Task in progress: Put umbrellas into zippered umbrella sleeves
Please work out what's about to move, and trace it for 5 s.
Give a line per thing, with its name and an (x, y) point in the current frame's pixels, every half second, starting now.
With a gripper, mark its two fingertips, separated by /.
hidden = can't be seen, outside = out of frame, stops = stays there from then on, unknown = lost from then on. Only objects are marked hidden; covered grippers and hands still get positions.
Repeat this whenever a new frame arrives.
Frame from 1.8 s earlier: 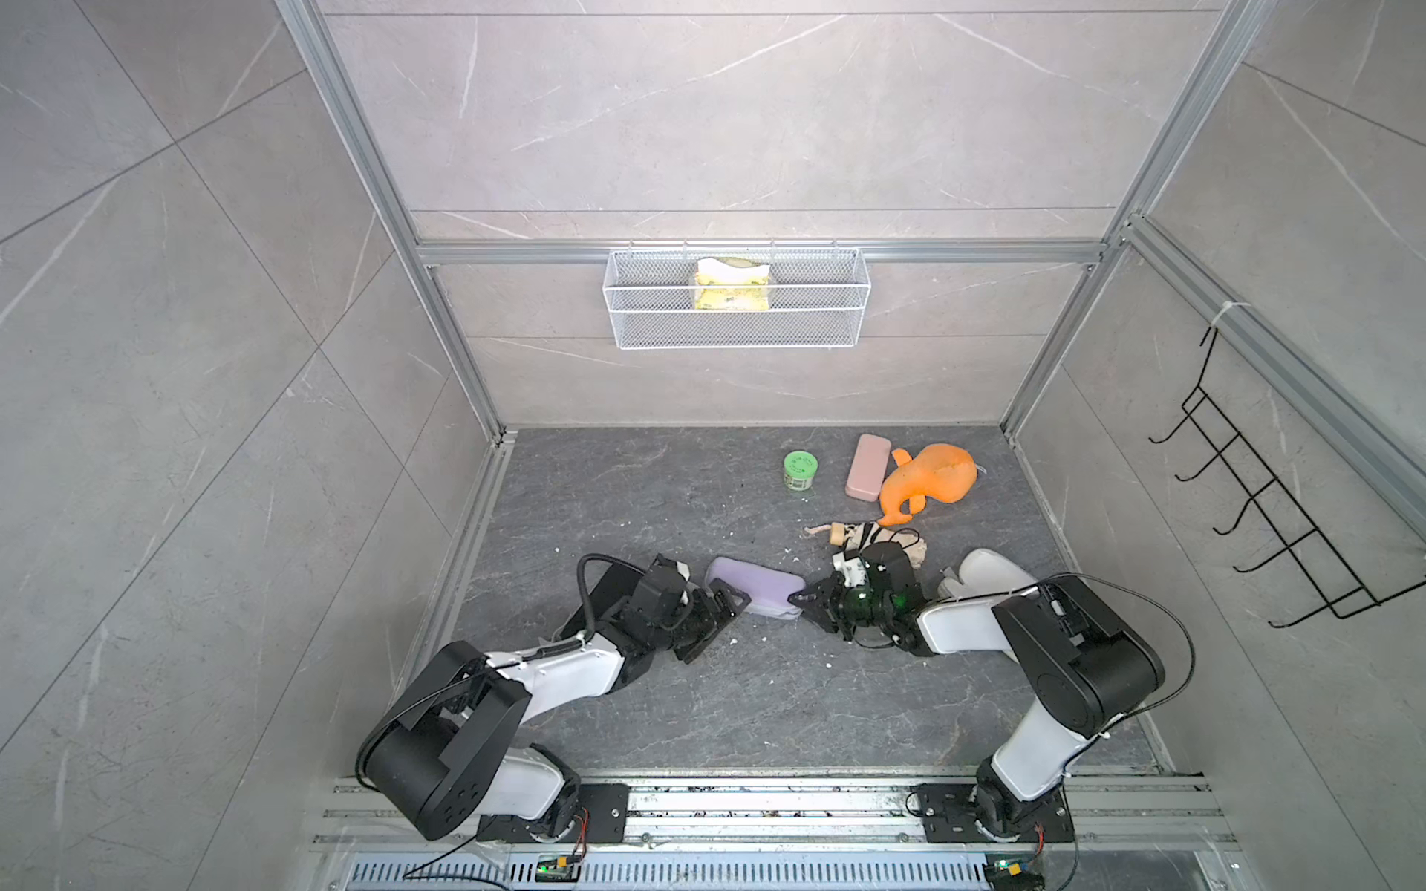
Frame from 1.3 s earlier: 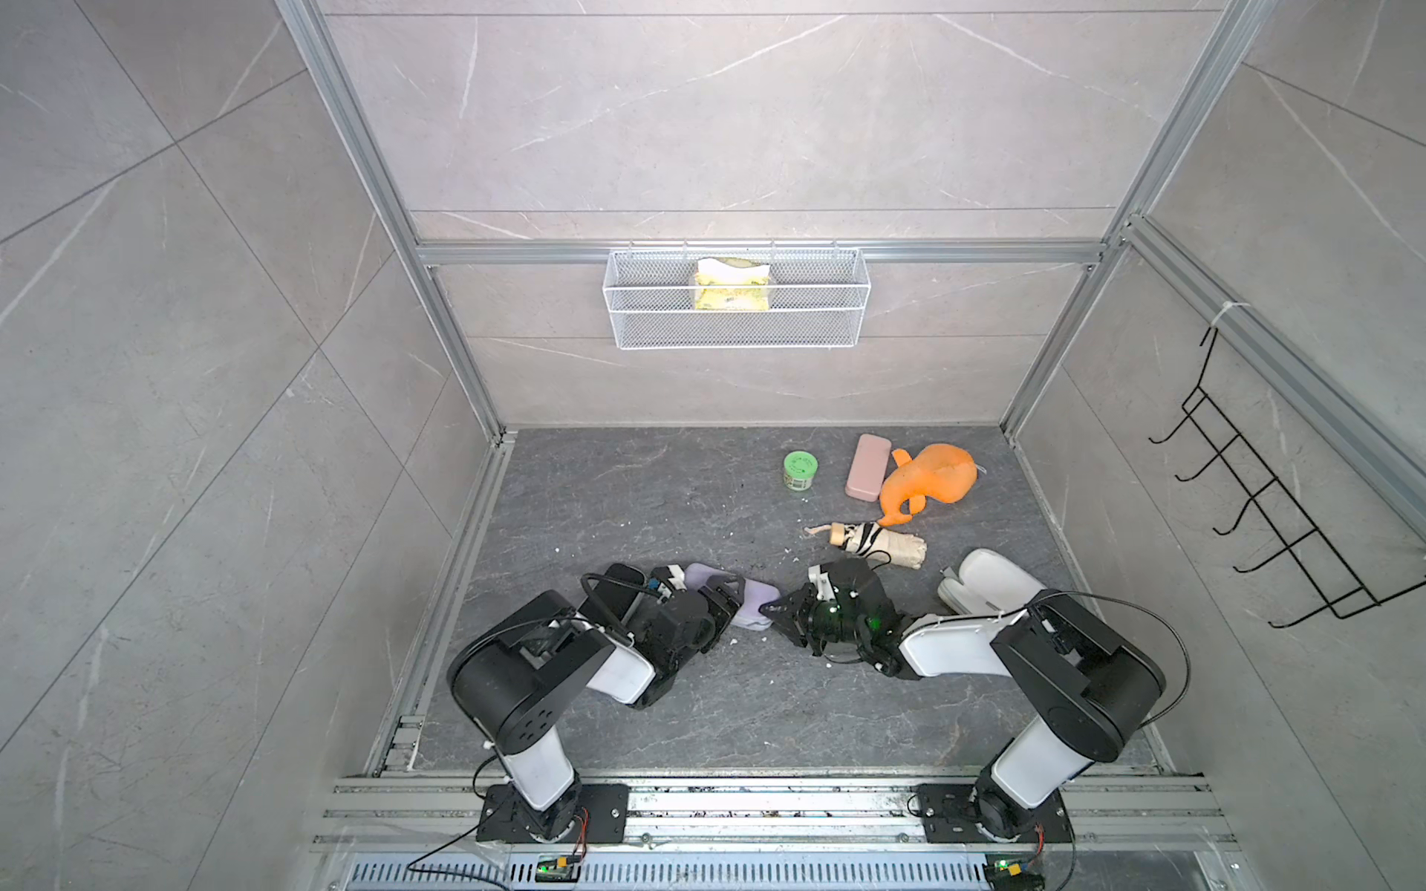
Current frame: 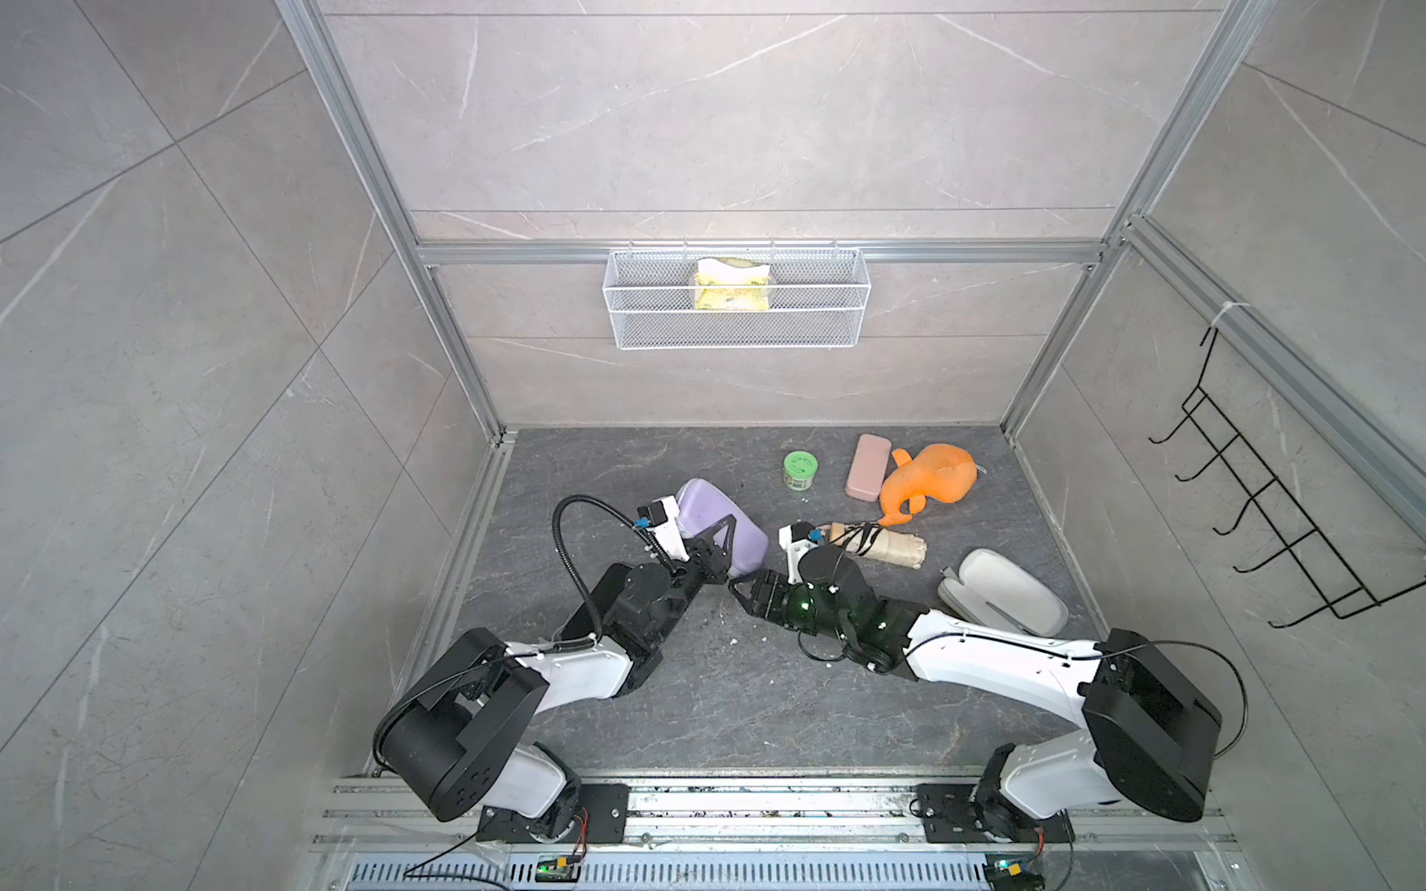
purple zippered sleeve: (722, 526) (717, 526) (712, 524) (710, 527) (718, 521) (728, 522) (735, 522) (735, 515) (731, 515) (735, 486) (750, 477)
robot's left gripper: (720, 518)/(732, 517) (720, 521)/(733, 520) (715, 519)/(727, 518) (713, 523)/(727, 522) (717, 511)/(729, 511) (733, 513)/(743, 512) (743, 510)/(748, 506) (743, 503)/(751, 497) (736, 500)/(741, 496) (738, 462)/(746, 464) (755, 463)/(764, 468)
robot's right gripper: (730, 585)/(751, 592) (725, 574)/(740, 580) (717, 573)/(733, 576) (724, 576)/(726, 575) (745, 574)/(772, 565) (768, 544)/(789, 554) (767, 535)/(776, 554) (766, 534)/(770, 545) (764, 532)/(772, 546) (738, 577)/(762, 569) (725, 543)/(753, 533)

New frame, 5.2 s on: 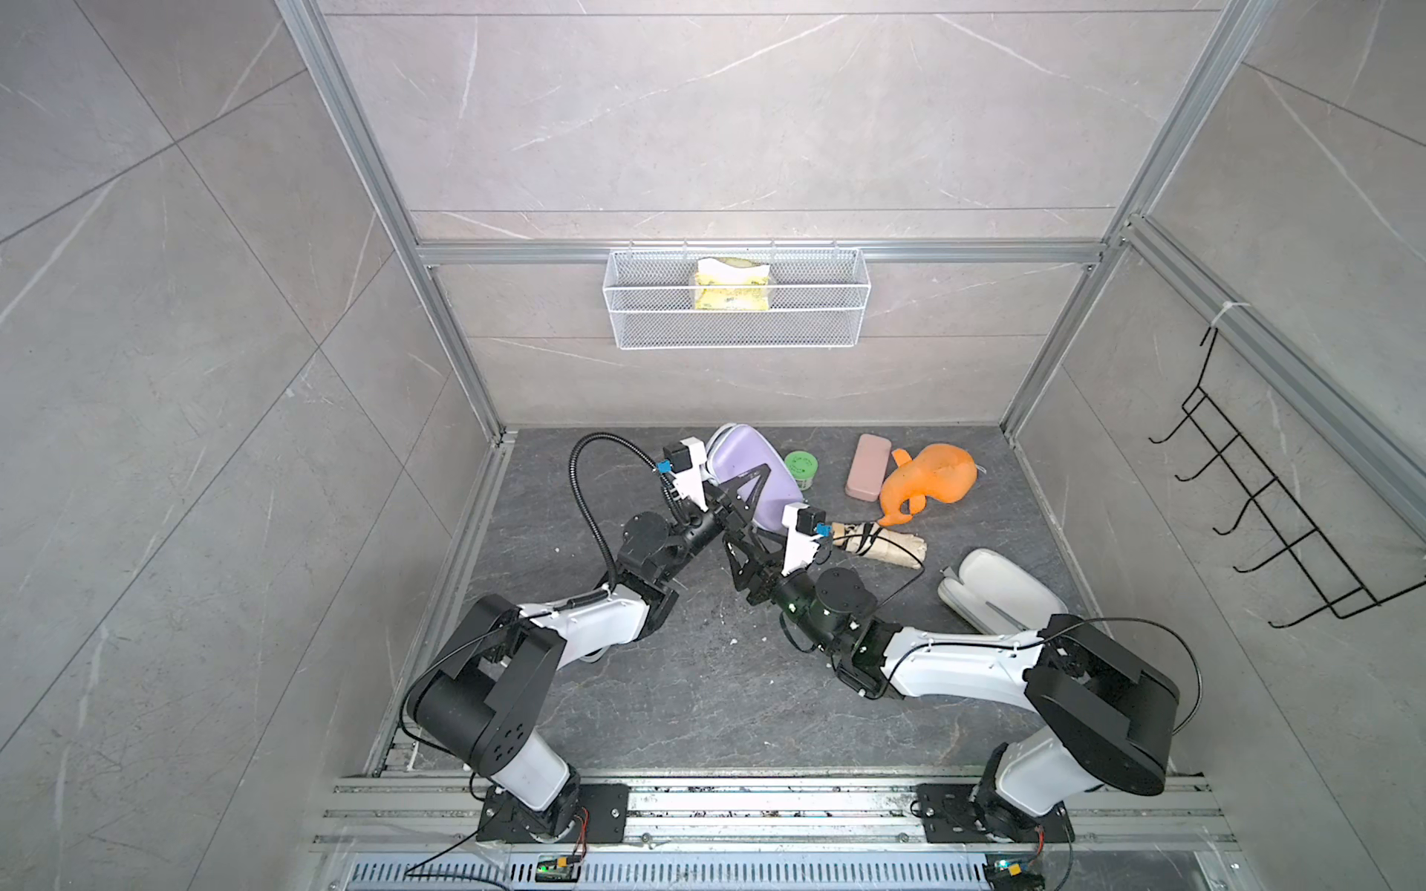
purple zippered sleeve: (755, 479) (759, 481) (756, 483) (751, 486) (749, 490) (753, 497) (740, 488) (741, 492) (741, 498) (735, 513) (733, 535)
robot's left gripper: (759, 462)/(768, 467) (759, 461)/(768, 466) (758, 468)/(767, 473) (750, 470)/(760, 474) (748, 474)/(758, 478) (754, 479)/(763, 483) (742, 472)/(751, 474) (746, 480)/(755, 482) (745, 482)/(754, 484) (736, 502)/(744, 502) (742, 527)/(749, 528)
robot's right gripper: (724, 536)/(750, 529) (740, 539)/(765, 537) (737, 531)/(745, 530) (736, 535)/(737, 535) (756, 544)/(757, 544) (765, 552)/(767, 552) (771, 571)/(792, 562) (756, 554)/(777, 543) (760, 552)/(762, 550) (772, 542)/(774, 541) (763, 537)/(764, 535)

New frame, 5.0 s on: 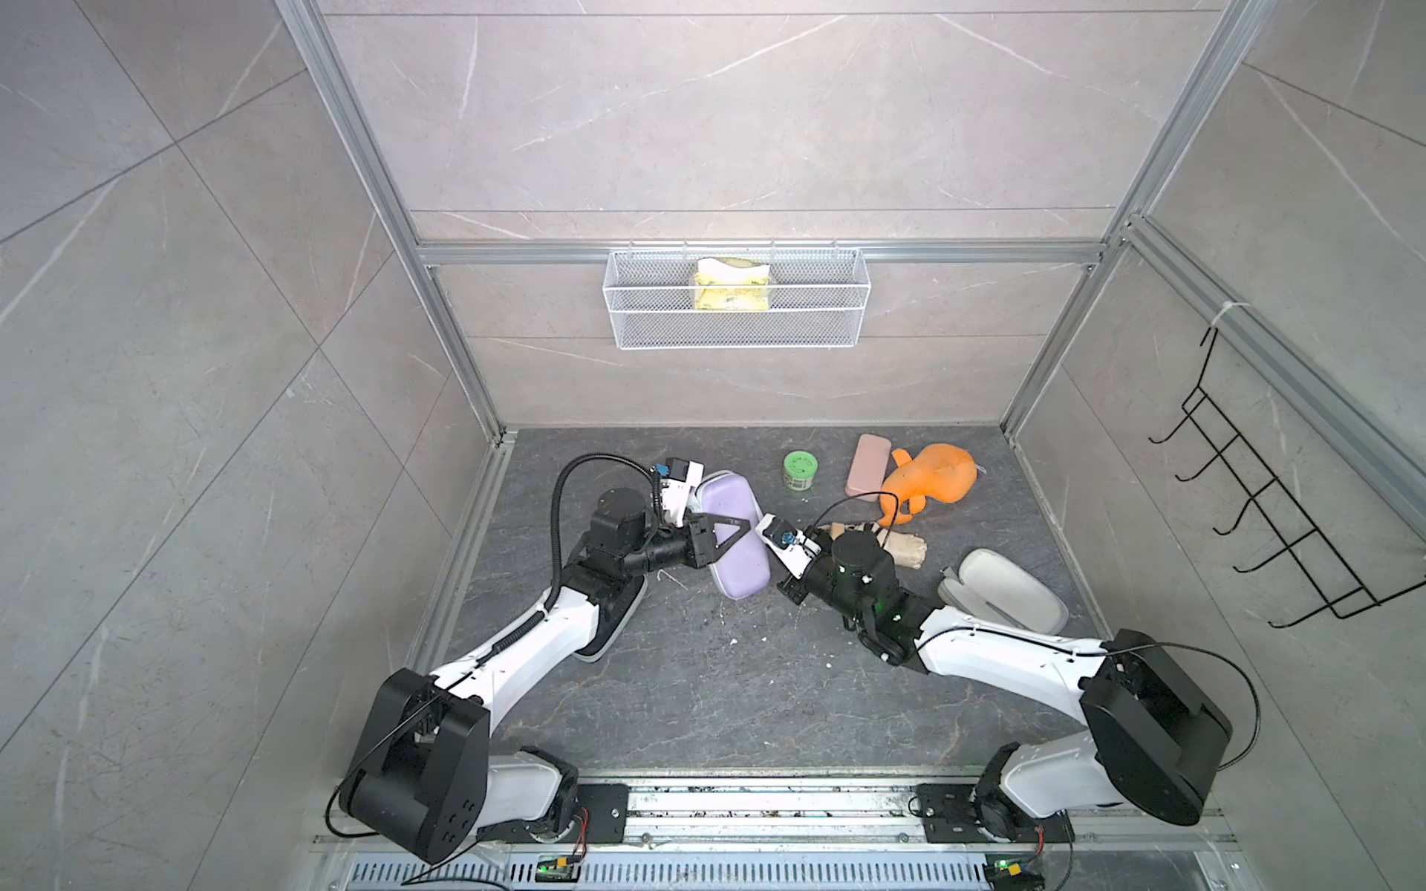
purple zippered sleeve: (733, 535) (735, 561) (735, 575) (738, 575) (744, 561) (740, 535) (733, 519) (723, 513) (713, 507) stops
robot's left gripper: (742, 527)/(749, 528) (744, 558)/(750, 559) (744, 567)/(751, 570) (747, 567)/(753, 571) (756, 555)/(763, 562) (706, 565)/(728, 561) (710, 551)/(726, 539) (717, 526)/(721, 522) (688, 523)/(693, 519) stops
robot's right gripper: (763, 537)/(764, 535) (770, 537)/(789, 517) (754, 517)/(771, 500) (746, 543)/(751, 529) (743, 535)/(742, 529) (744, 508)/(748, 506) (747, 495)/(753, 498) (760, 489)/(765, 498) (786, 518)/(797, 523) (741, 531)/(762, 521) (739, 529)/(755, 521)

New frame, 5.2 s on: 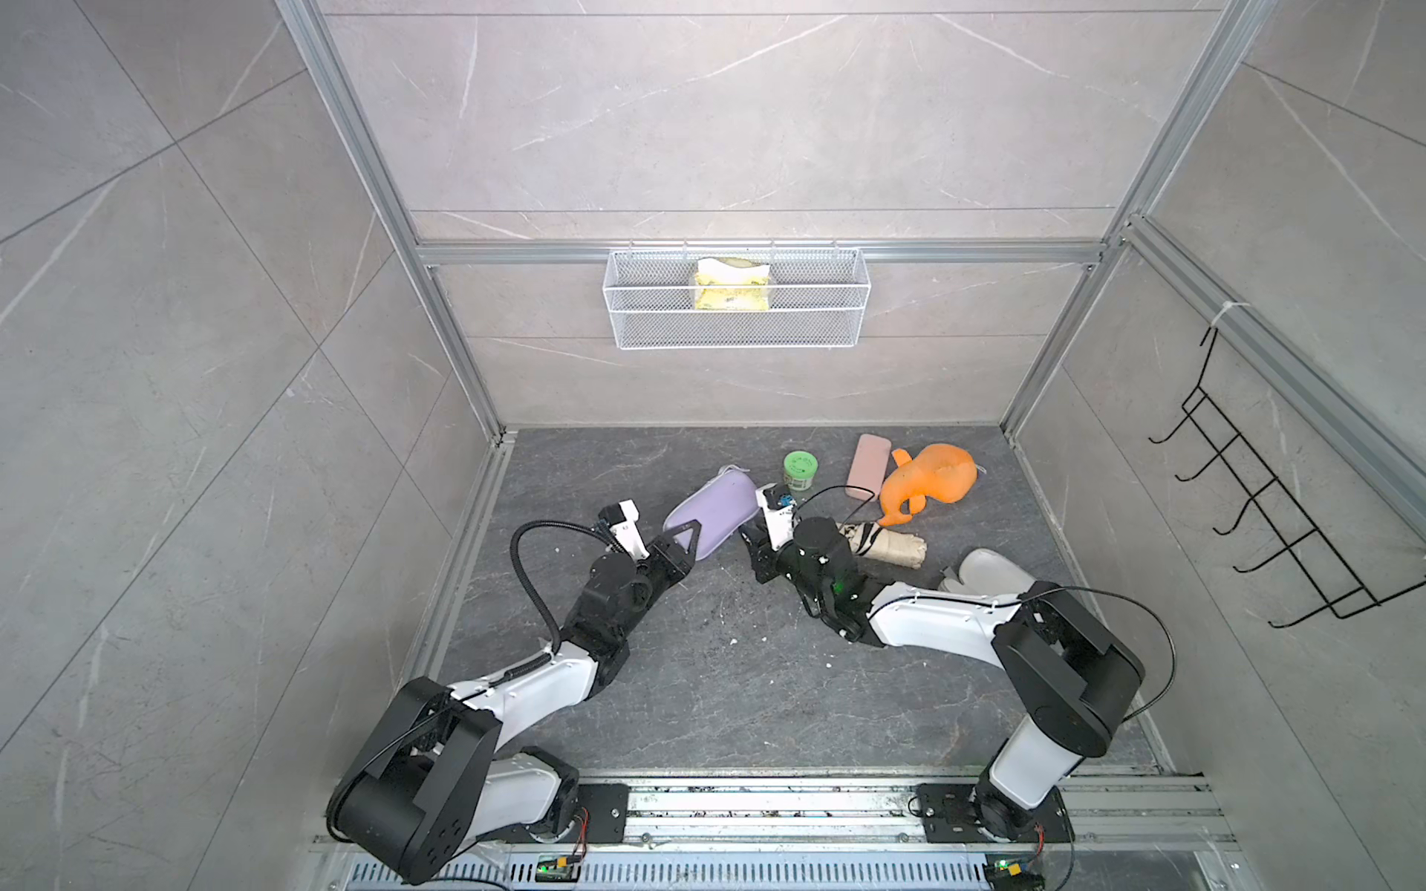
purple zippered sleeve: (711, 515) (713, 515) (713, 519) (718, 535) (719, 551) (718, 567) (718, 584) (719, 599) (722, 615) (678, 616) (635, 617)
black zippered sleeve: (604, 610) (604, 610) (604, 610) (604, 610) (604, 610) (604, 610) (604, 610) (604, 610) (604, 610) (587, 610) (569, 610)
robot's left gripper: (692, 530)/(698, 525) (696, 530)/(702, 525) (686, 530)/(693, 525) (688, 542)/(695, 539) (694, 540)/(702, 539) (714, 542)/(722, 542) (697, 594)/(704, 588) (722, 626)/(730, 619) (691, 650)/(723, 625) (631, 632)/(666, 604) (609, 616)/(647, 590)
robot's right gripper: (739, 528)/(755, 520) (739, 527)/(752, 521) (755, 519)/(757, 518) (768, 520)/(769, 518) (768, 503)/(769, 502) (775, 498)/(784, 488) (791, 527)/(818, 524) (744, 595)/(780, 615) (741, 600)/(778, 619) (687, 597)/(719, 608) (625, 599)/(656, 604)

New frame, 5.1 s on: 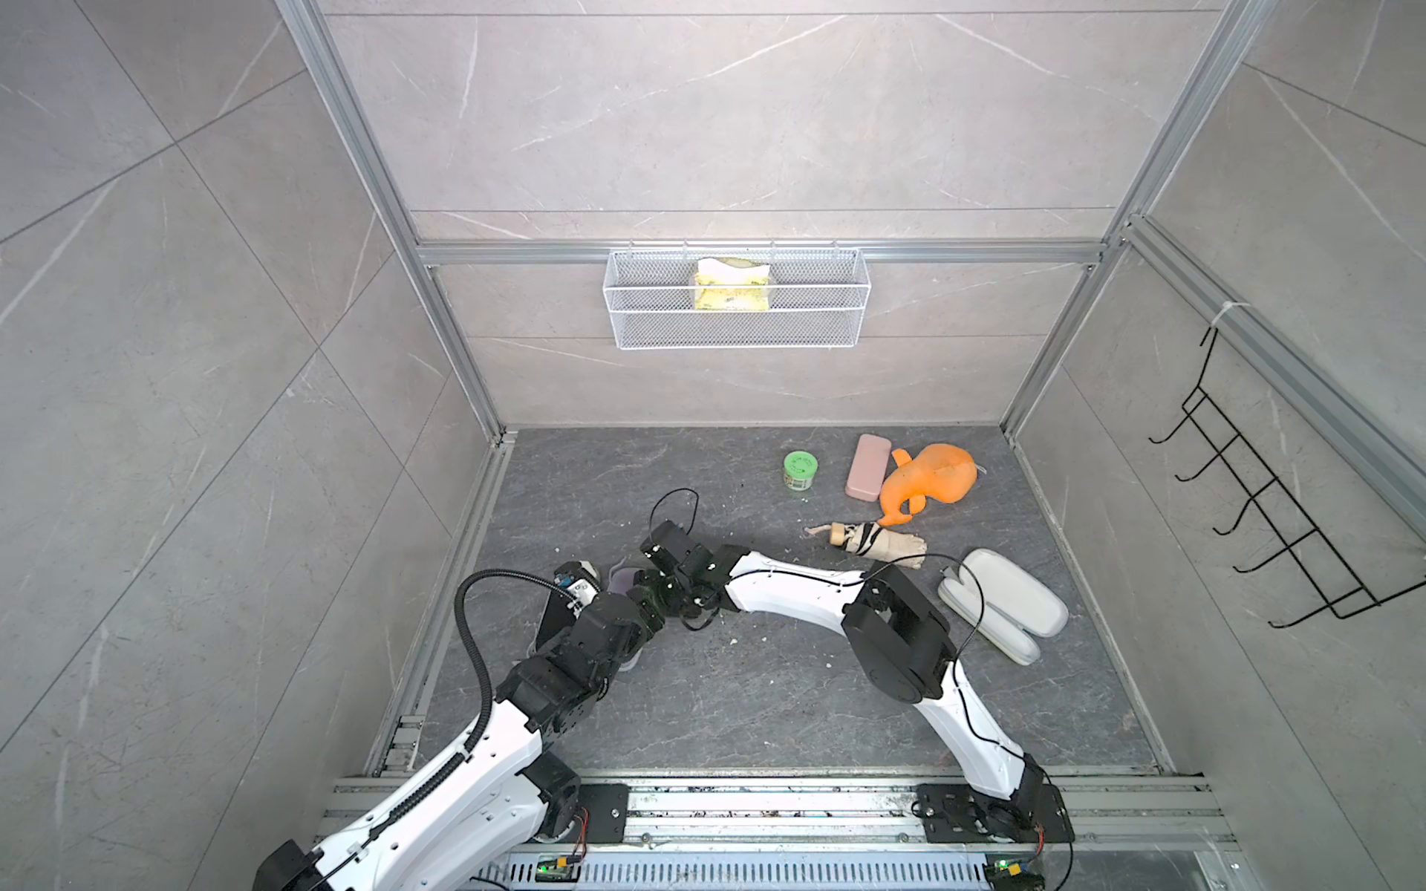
light grey zippered sleeve: (1003, 604) (1003, 604) (1003, 604) (969, 623) (895, 647) (775, 642) stops
beige folded umbrella: (878, 544) (878, 544) (878, 544) (878, 544) (878, 544) (878, 544) (878, 544) (868, 550) (849, 561) stops
robot's left gripper: (610, 617)/(649, 591) (649, 591)/(692, 579) (681, 575)/(721, 565) (670, 582)/(710, 570) (670, 593)/(702, 581) (675, 608)/(709, 592) (700, 619)/(733, 603) stops
robot's right gripper: (630, 600)/(665, 603) (844, 524)/(886, 531) (931, 583)/(981, 589) (935, 602)/(948, 604) (817, 616)/(822, 617) (736, 572)/(767, 580) (862, 514)/(898, 526) (847, 547)/(881, 564) (848, 572)/(892, 583) (839, 556)/(876, 586) (827, 548)/(857, 570)

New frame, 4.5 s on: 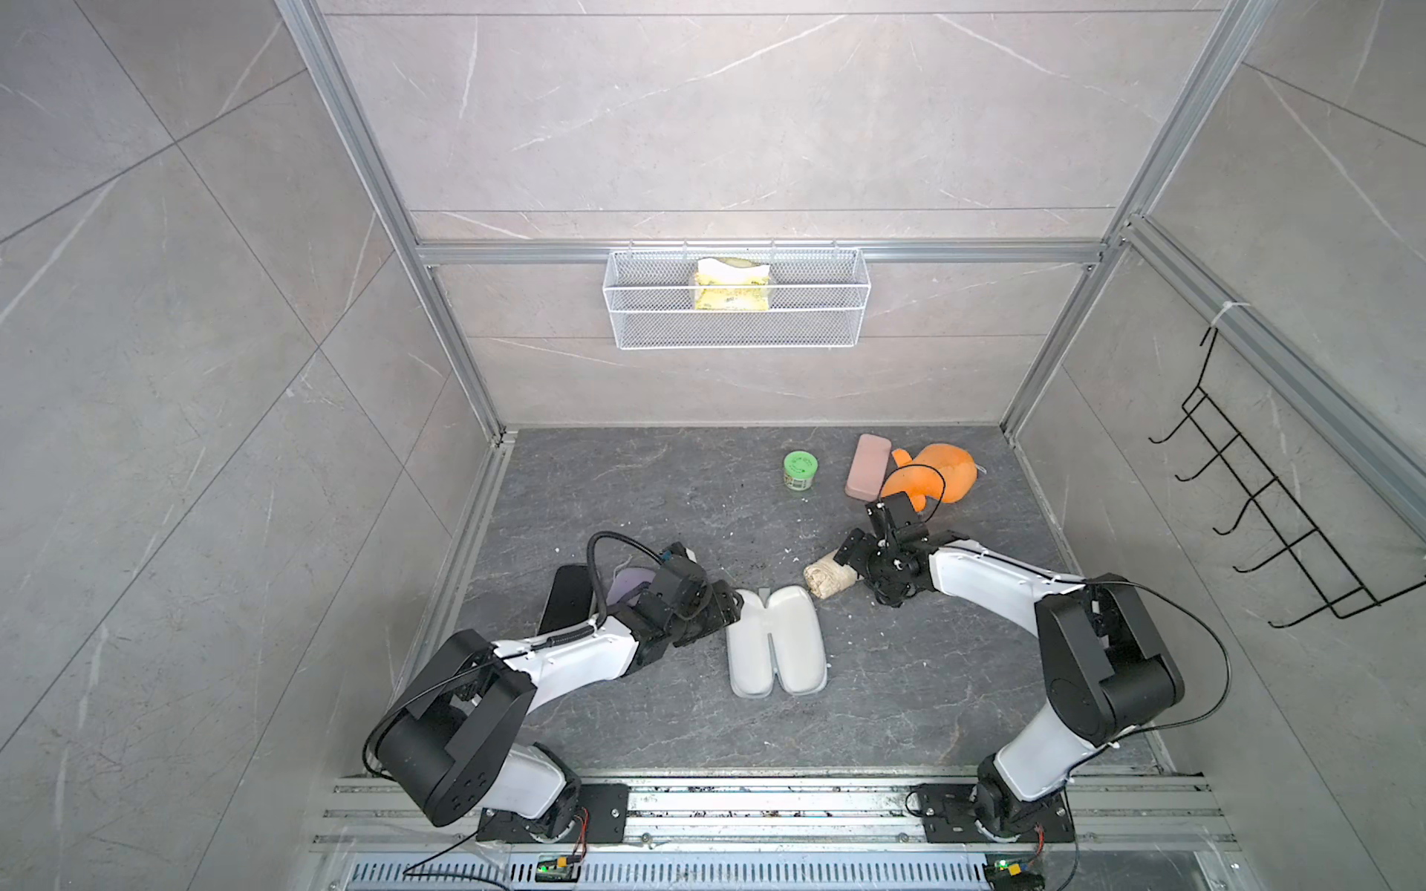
beige folded umbrella: (847, 564) (842, 559) (836, 568) (829, 577) (798, 677) (769, 655) (760, 642) stops
robot's left gripper: (710, 616)/(741, 601) (710, 617)/(740, 602) (707, 619)/(737, 602) (700, 611)/(728, 593) (712, 607)/(732, 592) (722, 625)/(726, 621) (727, 626)/(728, 625) (727, 624)/(728, 623) (728, 624)/(729, 623) (720, 623)/(737, 611) (708, 653)/(732, 633)
robot's right gripper: (839, 556)/(876, 586) (827, 548)/(857, 570) (832, 550)/(857, 559) (814, 576)/(839, 576) (780, 676)/(804, 674) (753, 657)/(776, 657) (748, 642)/(769, 637) (750, 646)/(770, 637) (751, 626)/(783, 611) (806, 580)/(852, 571) (792, 604)/(828, 612)

